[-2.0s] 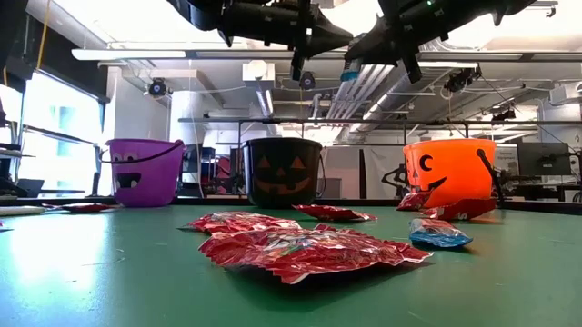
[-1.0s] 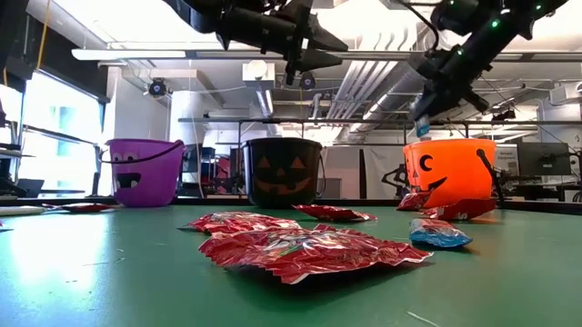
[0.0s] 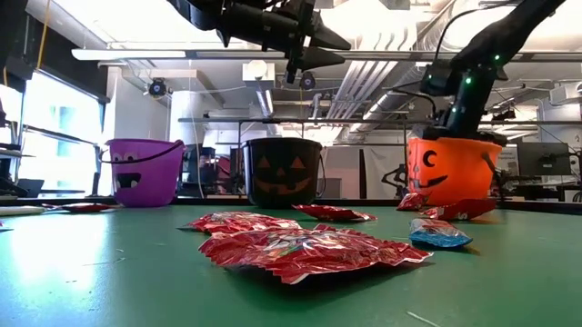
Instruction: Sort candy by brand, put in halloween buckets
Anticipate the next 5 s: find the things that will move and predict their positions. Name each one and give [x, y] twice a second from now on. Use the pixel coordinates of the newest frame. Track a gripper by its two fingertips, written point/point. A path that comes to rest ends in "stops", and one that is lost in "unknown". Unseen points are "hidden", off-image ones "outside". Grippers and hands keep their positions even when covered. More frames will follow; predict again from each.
robot's left gripper: [345, 59]/[350, 47] [344, 60]/[349, 49] [340, 56]/[343, 48] [320, 68]/[320, 68] [245, 103]/[245, 103] [160, 111]/[160, 111] [101, 126]/[101, 126] [45, 128]/[45, 128] outside outside outside
robot's right gripper: [444, 173]/[445, 173] [440, 176]/[451, 177] [423, 135]/[433, 136] [392, 121]/[392, 121] [378, 96]/[378, 96] [368, 79]/[368, 79] stops

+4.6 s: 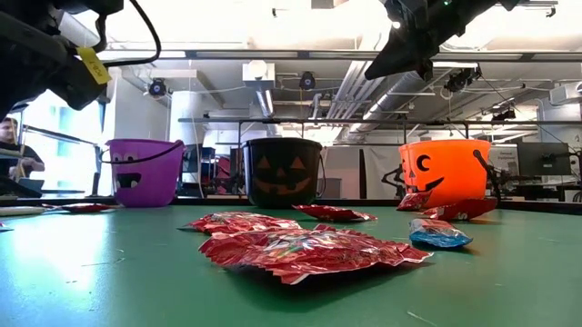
robot's left gripper: outside outside outside outside outside outside outside/[0, 192] [4, 189]/[21, 200] [18, 195]/[34, 206] [28, 205]/[41, 214] [40, 208]/[41, 209]

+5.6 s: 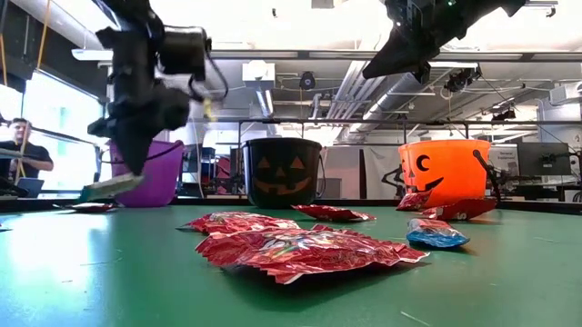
blue and white candy bar: [111, 187] [230, 134] [276, 75] [307, 35] hidden hidden hidden hidden [388, 98] [435, 124] hidden
robot's left gripper: [134, 176]/[134, 176] [237, 120]/[237, 120] [287, 66]/[287, 66] [302, 0]/[302, 0] outside outside outside outside outside outside outside
robot's right gripper: [364, 76]/[364, 76] [364, 76]/[364, 76] [354, 61]/[357, 67] outside/[332, 23] outside outside outside [309, 8]/[309, 10] [381, 101]/[382, 101] [437, 137]/[438, 137] [439, 153]/[444, 153]

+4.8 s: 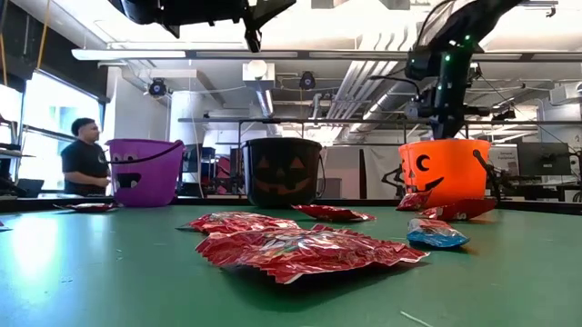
robot's left gripper: outside outside [296, 3]/outside [296, 8]/outside [294, 20]/[294, 19] [292, 32]/[292, 32] [288, 29]/[288, 29] [288, 32]/[288, 32] [286, 27]/[286, 27] [287, 36]/[287, 36] [286, 40]/[286, 40]
robot's right gripper: [439, 150]/[440, 150] [438, 153]/[450, 152] [419, 115]/[429, 118] [400, 90]/[400, 90] [390, 64]/[390, 64] [392, 42]/[392, 42] [404, 72]/[406, 73] [446, 102]/[477, 117] [456, 104]/[499, 120] [442, 142]/[505, 158] [437, 177]/[514, 192]

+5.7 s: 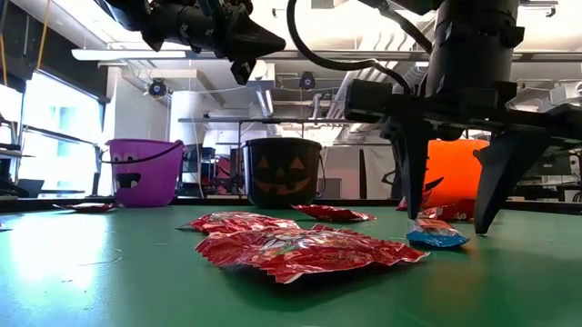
blue and white candy bar: [438, 233] [446, 231] [446, 227] [446, 228] [435, 227] [424, 227] [414, 226] stops
robot's left gripper: [284, 45]/[284, 45] [284, 45]/[284, 45] [284, 45]/[284, 45] [284, 46]/[284, 46] [284, 46]/[284, 46] [284, 48]/[284, 48] [282, 64]/[282, 64] [275, 58]/[275, 58] [273, 59]/[273, 59] [269, 68]/[269, 68] [268, 72]/[268, 72]
robot's right gripper: [415, 223]/[476, 236] [426, 225]/[449, 229] [425, 225]/[426, 225] [415, 189]/[415, 189] [383, 214]/[428, 223] [396, 231]/[420, 235] [387, 218]/[387, 218] [367, 154]/[367, 154] [342, 146]/[342, 146] [379, 127]/[389, 136] [397, 193]/[427, 210]

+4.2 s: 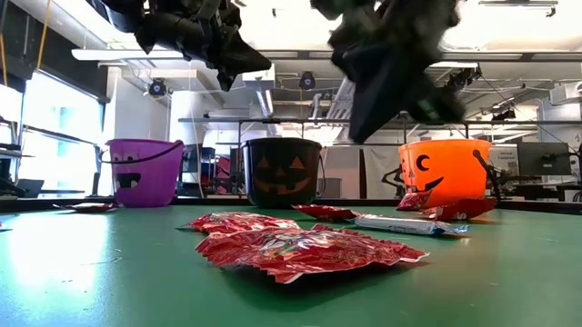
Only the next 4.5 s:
blue and white candy bar: [410, 225] [410, 225] [410, 225] [406, 225] [388, 226] [369, 228] [359, 230] [359, 231] [364, 221] [361, 215]
robot's right gripper: [352, 143]/[352, 143] [395, 146]/[422, 168] [415, 217]/[442, 225] [436, 228]/[458, 225] [418, 251]/[435, 249] [393, 217]/[394, 217] [364, 166]/[367, 168] [366, 223]/[407, 237] [409, 262]/[430, 262] [411, 253]/[411, 253]

